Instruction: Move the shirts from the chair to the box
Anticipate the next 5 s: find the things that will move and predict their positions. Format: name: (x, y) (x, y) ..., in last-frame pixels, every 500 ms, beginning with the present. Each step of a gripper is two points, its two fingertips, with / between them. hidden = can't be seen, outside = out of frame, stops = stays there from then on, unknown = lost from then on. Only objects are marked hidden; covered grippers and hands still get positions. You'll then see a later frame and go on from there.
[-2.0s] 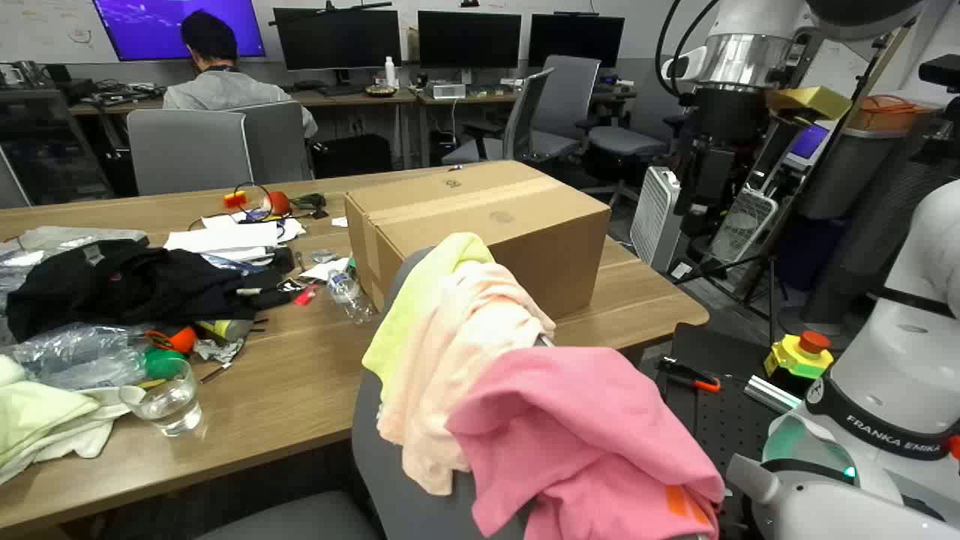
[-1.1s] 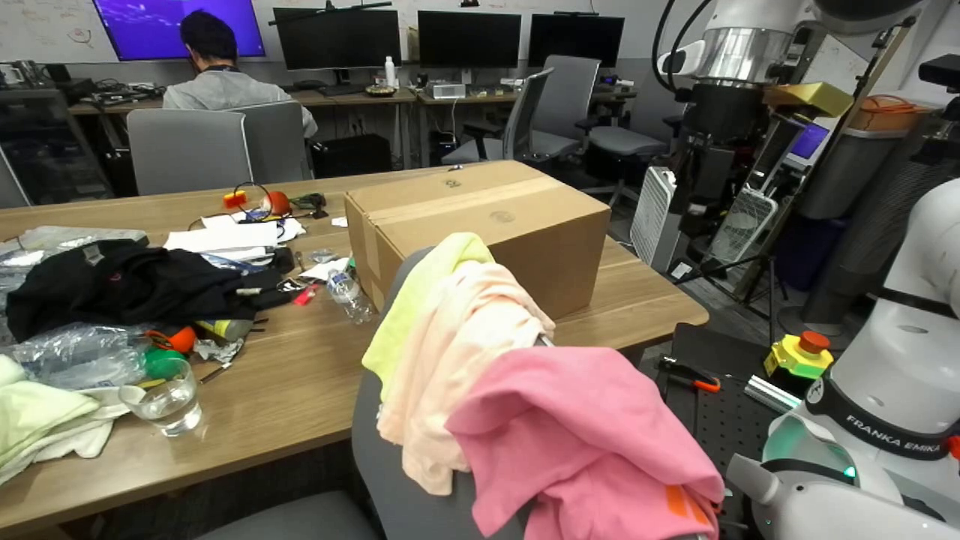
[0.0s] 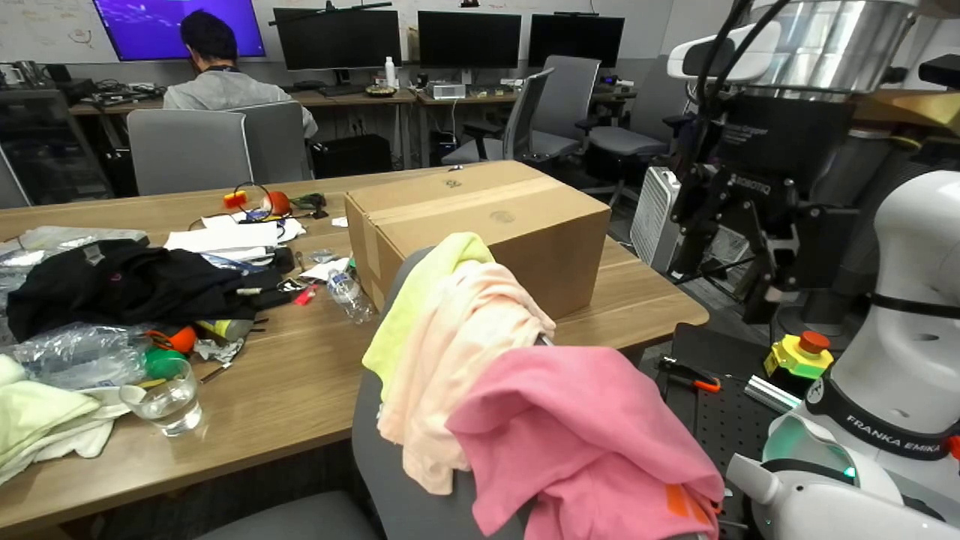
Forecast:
pink shirt with orange print: (588, 447) (588, 447) (588, 447) (589, 449) (588, 452) (585, 454) (582, 456) (568, 431) (588, 381) (623, 319) (600, 258)
gripper: (683, 271)/(746, 317) (698, 320)/(789, 393) (676, 363)/(770, 469) (672, 432)/outside (644, 473)/outside (614, 480)/outside (606, 499)/(616, 523) (590, 473)/(594, 485) (595, 364)/(599, 372) (604, 236)/(608, 240) (582, 163)/(585, 165)

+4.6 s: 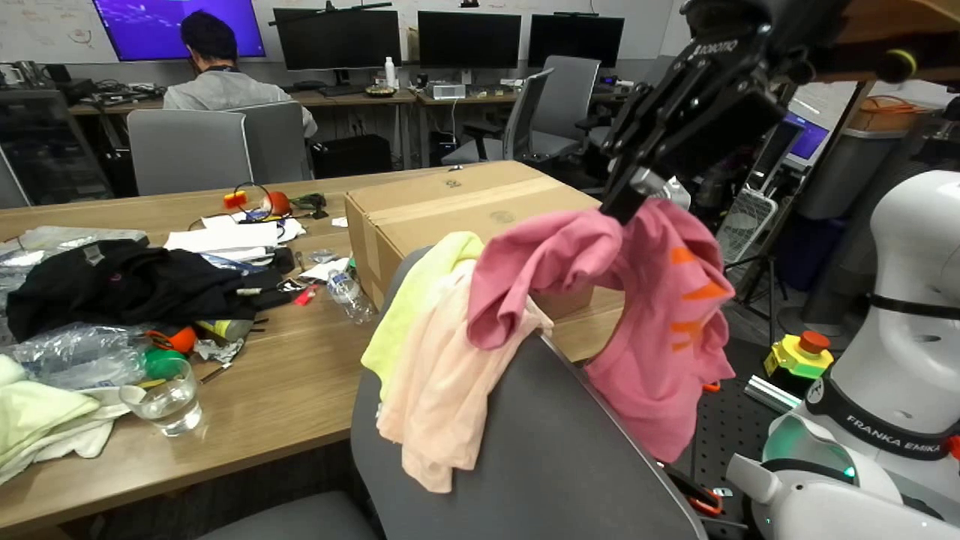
pink shirt with orange print: (630, 306) (593, 246) (561, 195) (542, 162) (542, 147) (544, 168) (540, 197) stops
gripper: (603, 214)/(607, 218) (575, 154)/(577, 155) (541, 107)/(540, 109) (533, 96)/(531, 98) (538, 85)/(535, 87) (554, 70)/(542, 78) (573, 84)/(546, 108) (580, 129)/(569, 164) (594, 166)/(606, 207) (607, 232)/(639, 280) (579, 244)/(611, 301)

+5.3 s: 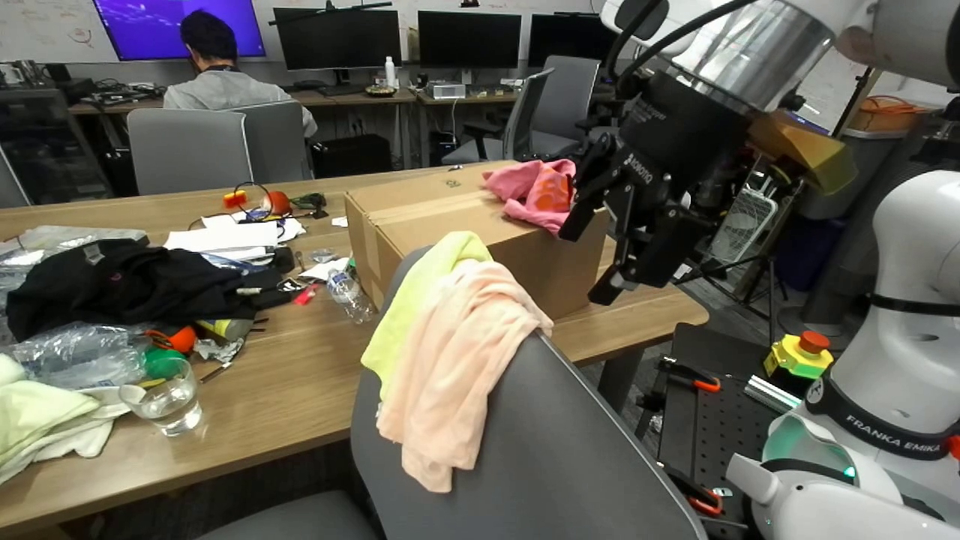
peach shirt: (456, 361) (456, 361) (456, 361) (456, 361) (455, 361) (455, 361) (453, 361) (452, 360) (454, 352) (459, 330) (460, 288)
gripper: (565, 240)/(595, 299) (561, 268)/(596, 339) (558, 323)/(600, 414) (535, 323)/(566, 415) (507, 282)/(520, 363) (493, 277)/(500, 356) (484, 270)/(485, 345) (474, 288)/(474, 321) (468, 287)/(467, 297) (463, 263)/(462, 273) (462, 225)/(461, 234)

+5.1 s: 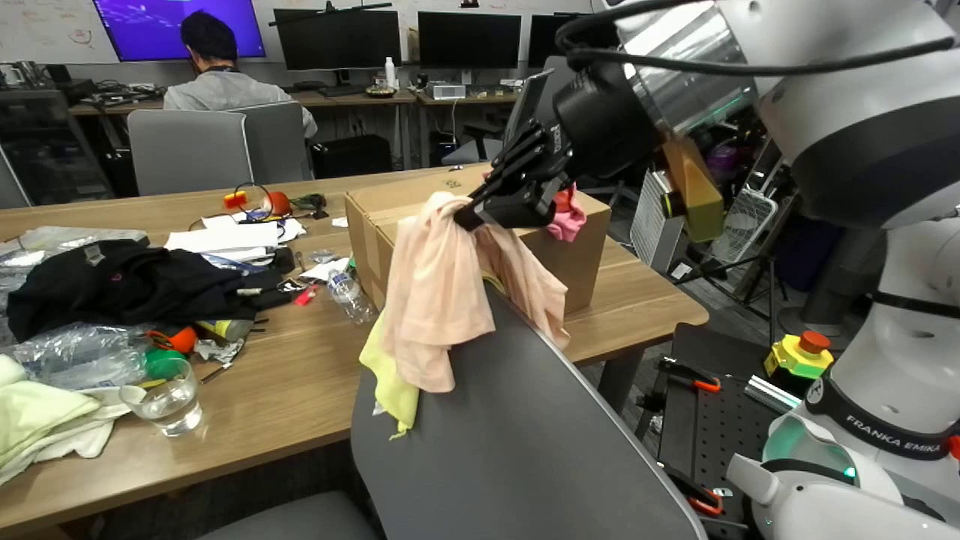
peach shirt: (461, 282) (473, 206) (487, 148) (498, 136) (495, 127) (494, 123) (501, 196) (502, 214) stops
gripper: (462, 217)/(460, 225) (459, 103)/(456, 108) (472, 21)/(467, 23) (489, 11)/(484, 13) (493, 11)/(487, 13) (495, 16)/(489, 18) (516, 22)/(492, 31) (534, 48)/(494, 75) (539, 99)/(515, 135) (549, 139)/(548, 177) (554, 189)/(571, 227)

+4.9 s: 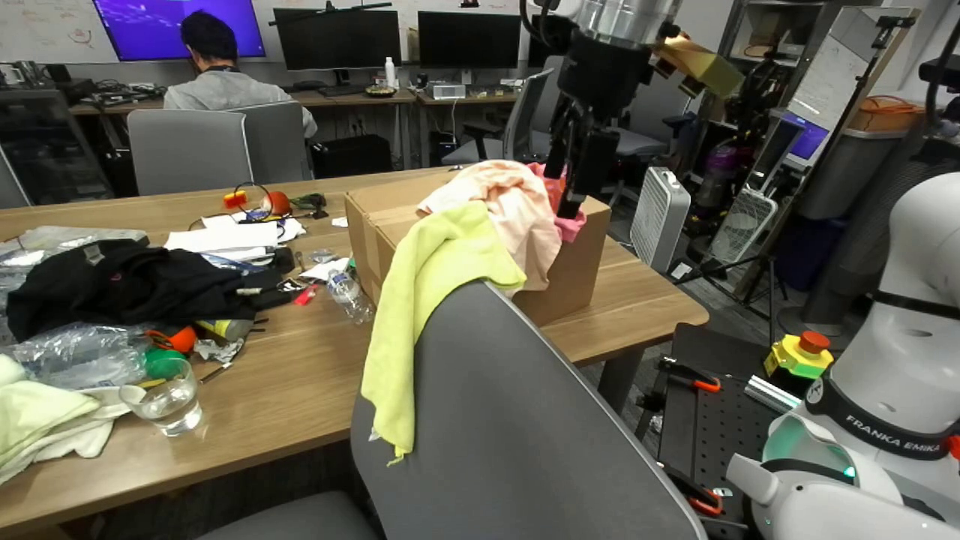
gripper: (550, 177)/(564, 215) (557, 203)/(577, 243) (546, 205)/(560, 244) (535, 213)/(549, 255) (517, 232)/(532, 279) (505, 248)/(518, 297) (495, 247)/(506, 296) (486, 228)/(496, 278) stops

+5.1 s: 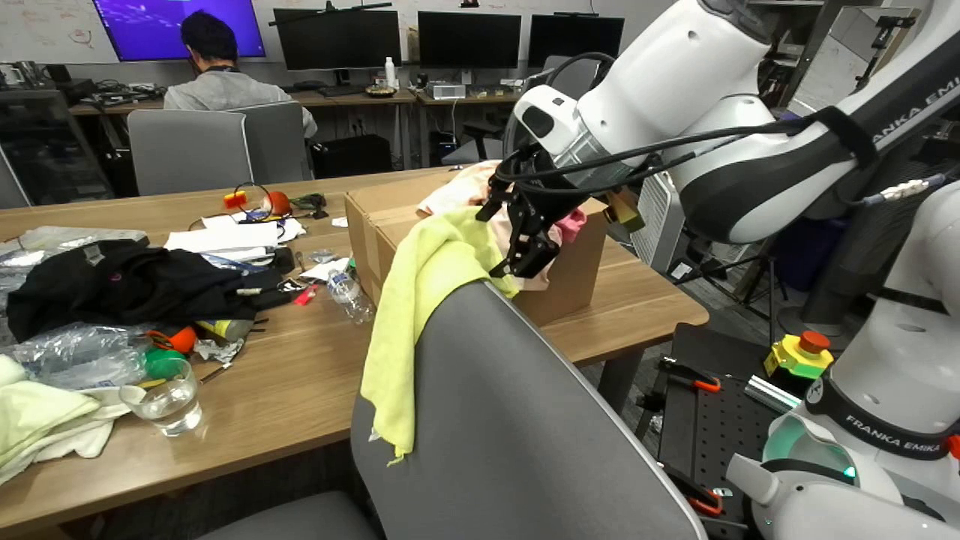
yellow cloth: (425, 301) (425, 301) (425, 301) (425, 301) (425, 301) (425, 301) (425, 301) (425, 301) (420, 305) (415, 308) (426, 255)
gripper: (480, 222)/(495, 275) (486, 222)/(501, 276) (496, 231)/(514, 286) (504, 227)/(525, 286) (514, 240)/(538, 301) (516, 252)/(538, 318) (500, 240)/(511, 309) (491, 255)/(498, 322) (473, 266)/(475, 301) (472, 279)/(472, 281) (471, 204)/(470, 206)

